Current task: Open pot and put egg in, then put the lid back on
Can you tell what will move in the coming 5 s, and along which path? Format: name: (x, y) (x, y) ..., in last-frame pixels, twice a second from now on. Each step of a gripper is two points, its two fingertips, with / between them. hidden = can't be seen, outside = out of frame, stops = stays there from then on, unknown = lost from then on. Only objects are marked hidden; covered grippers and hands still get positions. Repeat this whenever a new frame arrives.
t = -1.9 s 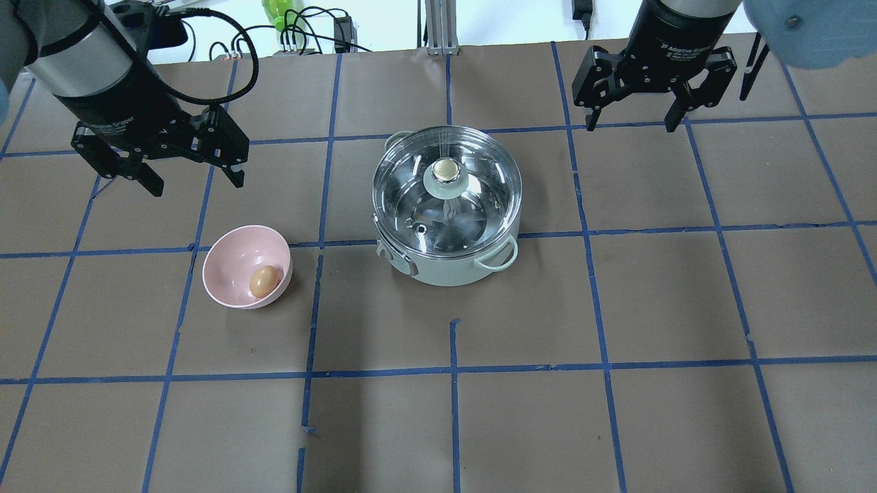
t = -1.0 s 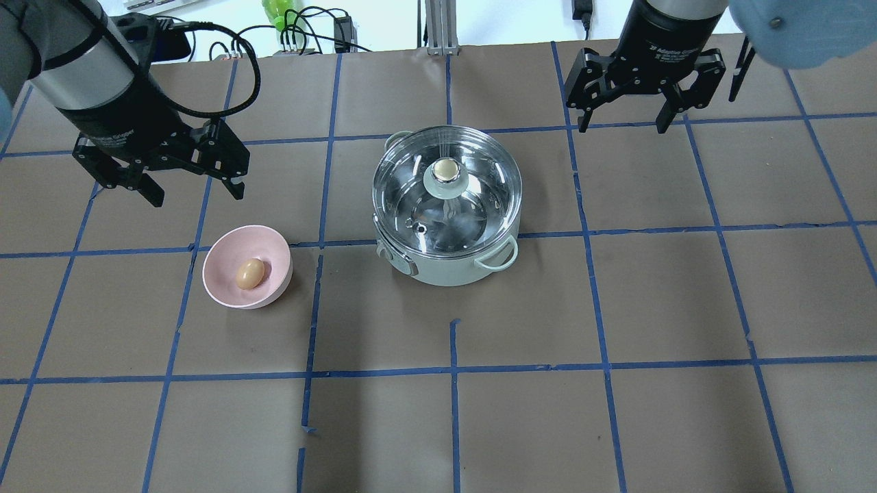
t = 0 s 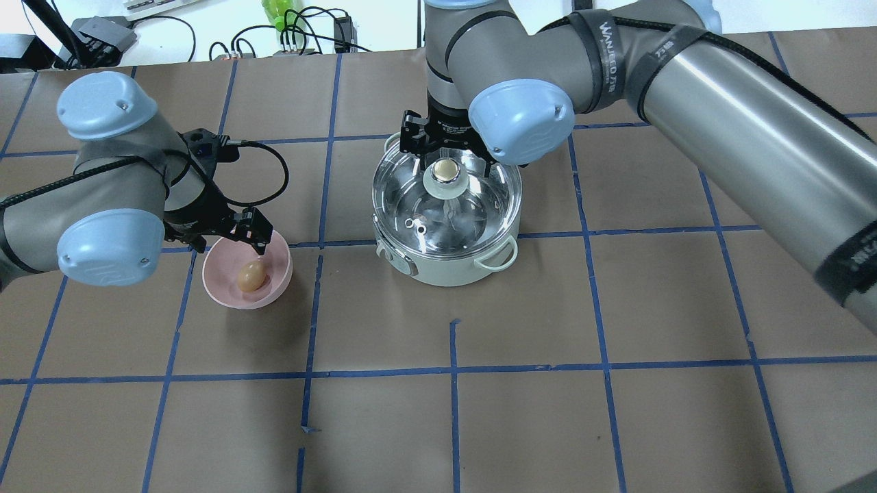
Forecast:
glass pot lid with knob: (447, 192) (447, 192) (447, 192) (447, 192) (448, 192) (455, 186) (500, 172) (567, 167) (625, 179) (637, 182) (637, 182)
robot's left gripper: (206, 247)/(261, 248) (208, 248)/(260, 252) (223, 257)/(271, 261) (225, 263)/(273, 267) (223, 264)/(270, 267) (222, 262)/(268, 267) (225, 267)/(270, 274) (228, 272)/(272, 279) stops
robot's right gripper: (430, 167)/(488, 173) (424, 168)/(478, 171) (425, 171)/(476, 173) (430, 173)/(471, 174) (435, 175)/(464, 176) (439, 169)/(470, 169) (475, 144)/(509, 145) (548, 141)/(585, 139) (611, 154)/(649, 150) (621, 156)/(659, 152) (622, 157)/(660, 153)

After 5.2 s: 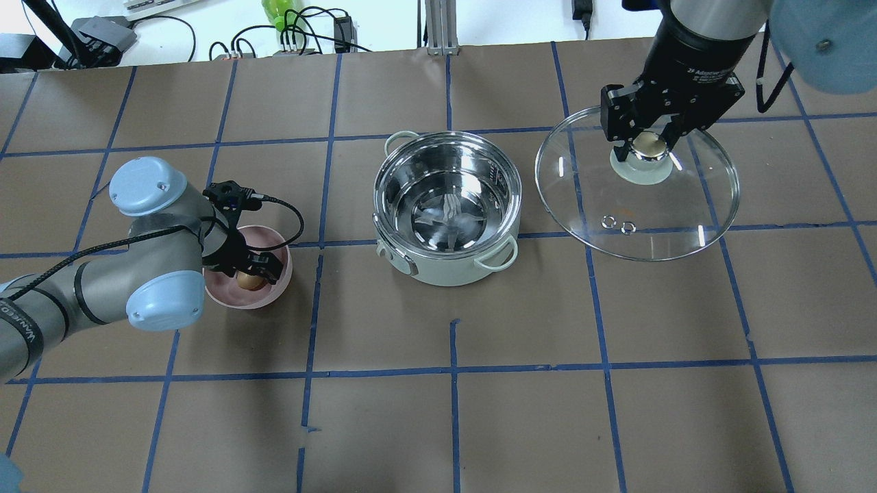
brown egg: (251, 278) (255, 281) (255, 272) (253, 255) (264, 231) (315, 191) (380, 180) (401, 186) (402, 195) (404, 199) (406, 202)
robot's left gripper: (234, 272)/(274, 278) (245, 274)/(276, 279) (249, 272)/(272, 276) (242, 259)/(265, 262) (251, 226)/(276, 228) (303, 181)/(330, 183) (370, 173)/(397, 176) (391, 180)/(416, 184) (397, 188)/(422, 193) (399, 187)/(430, 193) (363, 160)/(415, 168)

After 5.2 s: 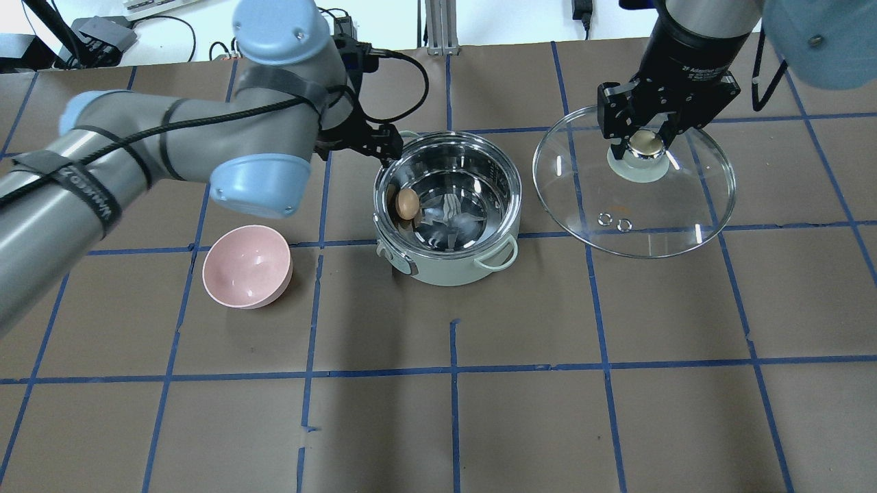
glass pot lid with knob: (634, 179) (585, 173) (536, 166) (499, 173) (462, 180) (451, 184) (449, 186) stops
robot's left gripper: (327, 155)/(383, 160) (229, 164)/(296, 163) (174, 169)/(249, 164) (181, 167)/(254, 163) (172, 166)/(246, 162) stops
robot's right gripper: (618, 154)/(656, 151) (589, 135)/(626, 131) (520, 142)/(555, 140) (465, 150)/(496, 150) (435, 159)/(466, 160) (435, 166)/(466, 166) (435, 168)/(465, 168) stops

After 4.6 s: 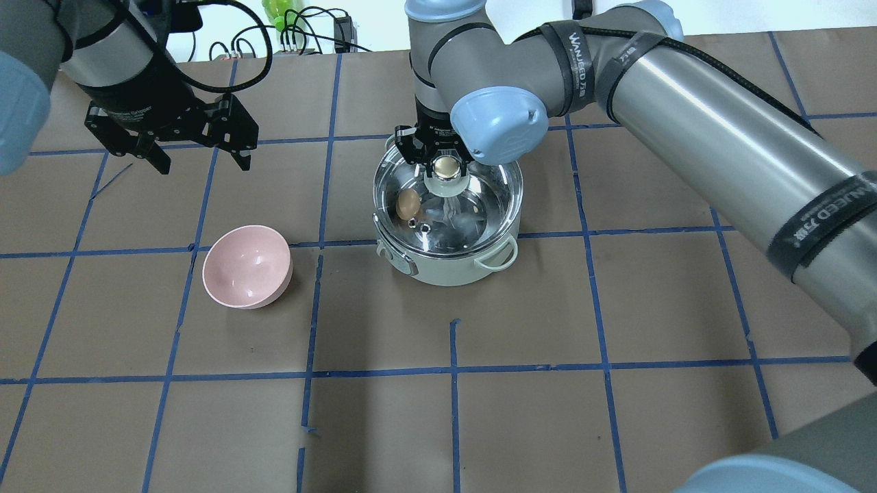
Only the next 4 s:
robot's right gripper: (434, 174)/(463, 173) (434, 174)/(463, 173) (433, 176)/(463, 175) (433, 177)/(463, 176) (425, 170)/(475, 169) (474, 147)/(538, 148) (583, 118)/(657, 121) (597, 115)/(671, 120) (596, 121)/(671, 124)

